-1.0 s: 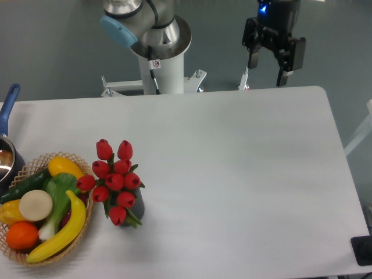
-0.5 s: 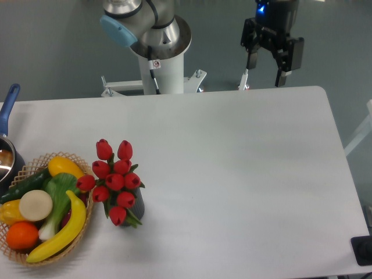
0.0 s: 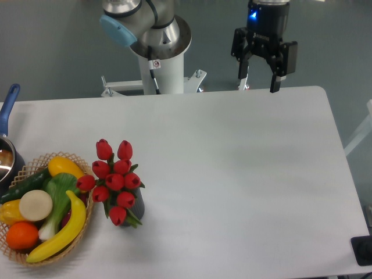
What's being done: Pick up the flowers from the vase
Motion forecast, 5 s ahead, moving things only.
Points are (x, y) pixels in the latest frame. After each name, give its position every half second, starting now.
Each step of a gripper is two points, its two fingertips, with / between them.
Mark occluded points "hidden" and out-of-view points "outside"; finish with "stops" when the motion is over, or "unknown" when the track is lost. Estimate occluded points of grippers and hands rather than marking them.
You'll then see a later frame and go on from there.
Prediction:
gripper: (273, 91)/(243, 79) (268, 97)/(232, 87) (252, 113)/(215, 103) (215, 143)/(184, 126) (184, 159)/(151, 136) (179, 166)/(149, 141) (170, 171)/(143, 145) (159, 185)/(135, 158) (151, 193)/(128, 164) (140, 194)/(120, 165) (133, 198)/(113, 168)

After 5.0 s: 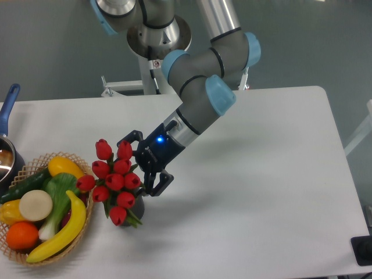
red tulip bouquet: (115, 182) (115, 182) (112, 181) (108, 179) (107, 178) (106, 174) (113, 163) (123, 153) (132, 144) (146, 135) (169, 123)
gripper: (133, 198)/(113, 168) (125, 202)/(107, 171) (118, 200)/(104, 176) (115, 197)/(104, 178) (113, 194)/(105, 180) (110, 192)/(103, 179) (116, 184)/(106, 170) (118, 174)/(107, 160) (125, 169)/(112, 155) (135, 165)/(120, 150) (156, 157)/(139, 141)

